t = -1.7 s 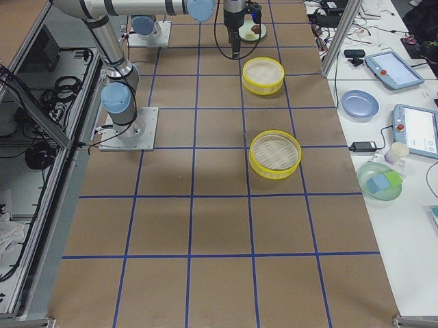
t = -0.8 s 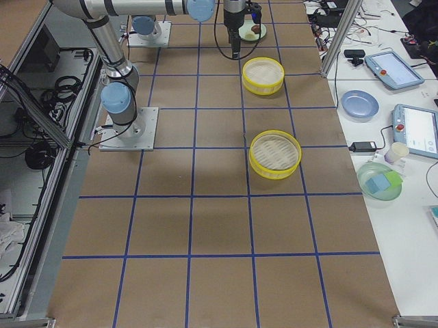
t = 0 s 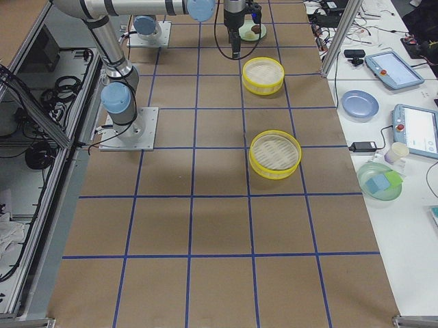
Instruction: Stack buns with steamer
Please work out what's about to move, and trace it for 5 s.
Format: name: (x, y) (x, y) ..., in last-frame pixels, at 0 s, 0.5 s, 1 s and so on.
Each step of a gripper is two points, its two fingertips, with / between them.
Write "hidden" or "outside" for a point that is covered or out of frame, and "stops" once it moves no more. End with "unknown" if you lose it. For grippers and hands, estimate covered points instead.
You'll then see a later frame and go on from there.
pale cream bun: (250, 35) (250, 35) (250, 35) (250, 35) hidden hidden (267, 34) (265, 44) (263, 56) (262, 60) (261, 62)
robot's left gripper: (248, 4)/(250, 12) (250, 18)/(252, 26) (248, 27)/(250, 34) (247, 30)/(249, 36) (248, 33)/(250, 38) (253, 31)/(253, 32) (264, 31)/(264, 32) (267, 47)/(267, 47) (262, 57)/(263, 58) (259, 57)/(263, 60) (257, 55)/(264, 59)
robot's right gripper: (232, 44)/(235, 58) (232, 44)/(235, 58) (233, 44)/(236, 58) (236, 46)/(240, 60) (245, 54)/(248, 68) (257, 81)/(261, 96) (267, 130)/(271, 147) (267, 156)/(269, 173) (270, 162)/(272, 177) (275, 168)/(276, 178) (274, 172)/(274, 175)

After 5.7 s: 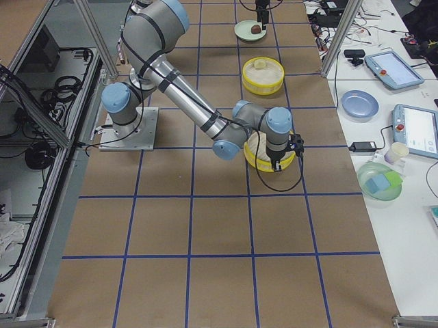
yellow steamer basket: (270, 148) (269, 118) (268, 88) (267, 63) (267, 63) (266, 64) (265, 65) stops
robot's left gripper: (260, 24)/(264, 31) (257, 14)/(259, 22) (254, 20)/(255, 28) (255, 27)/(256, 32) (260, 26)/(261, 27) (264, 12)/(265, 13) (262, 4)/(263, 5) (262, 12)/(263, 13) (260, 22)/(261, 22) (259, 28)/(260, 28) (261, 39)/(262, 39)
robot's right gripper: (274, 167)/(274, 169) (273, 139)/(274, 141) (271, 100)/(271, 102) (263, 75)/(263, 76) (263, 73)/(262, 74) (262, 77)/(262, 78) (261, 79)/(261, 80) (260, 80)/(260, 81) (259, 81)/(258, 82) (261, 73)/(259, 81) (253, 51)/(252, 64)

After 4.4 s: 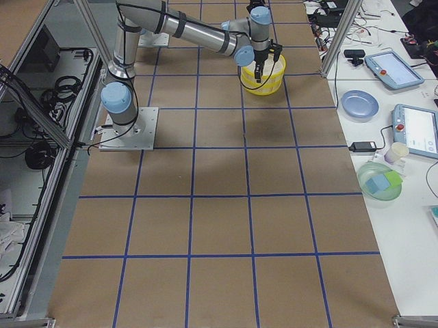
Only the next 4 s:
robot's left gripper: (259, 26)/(260, 27) (260, 36)/(261, 36) (260, 47)/(262, 47) (256, 47)/(267, 49) (258, 38)/(268, 40) (260, 10)/(265, 15) outside outside outside
robot's right gripper: (261, 76)/(259, 82) (258, 57)/(256, 69) (238, 39)/(240, 51) (237, 38)/(239, 51) (240, 40)/(243, 53) (241, 40)/(243, 53) (241, 40)/(243, 53) (240, 38)/(242, 51) (244, 36)/(246, 49)

